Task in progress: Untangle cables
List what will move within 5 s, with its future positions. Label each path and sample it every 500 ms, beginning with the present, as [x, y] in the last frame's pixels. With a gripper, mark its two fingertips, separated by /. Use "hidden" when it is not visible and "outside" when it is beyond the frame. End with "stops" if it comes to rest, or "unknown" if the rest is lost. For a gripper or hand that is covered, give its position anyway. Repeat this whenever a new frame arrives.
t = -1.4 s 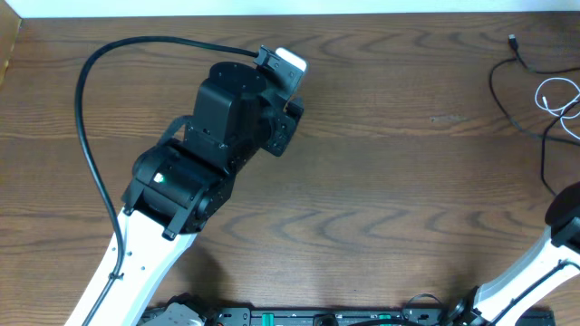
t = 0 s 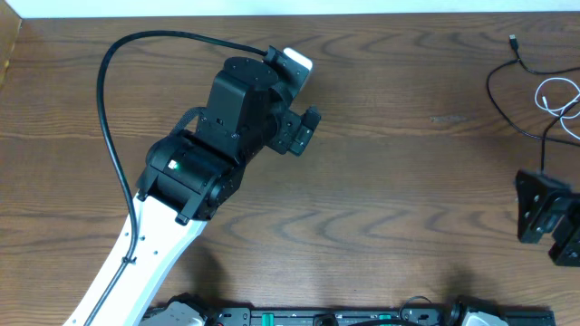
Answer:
robot's left gripper: [267, 79]/[314, 108] [267, 79]/[314, 108] [267, 79]/[314, 108] [267, 79]/[314, 108] [267, 79]/[314, 108] [264, 86]/[311, 116] [212, 74]/[263, 96] [159, 106]/[215, 119] [168, 168]/[217, 173] [173, 182]/[220, 186] [172, 183]/[219, 185]
robot's right gripper: [521, 171]/outside [473, 175]/[544, 162] [432, 179]/[489, 165] [414, 190]/[463, 176] stops

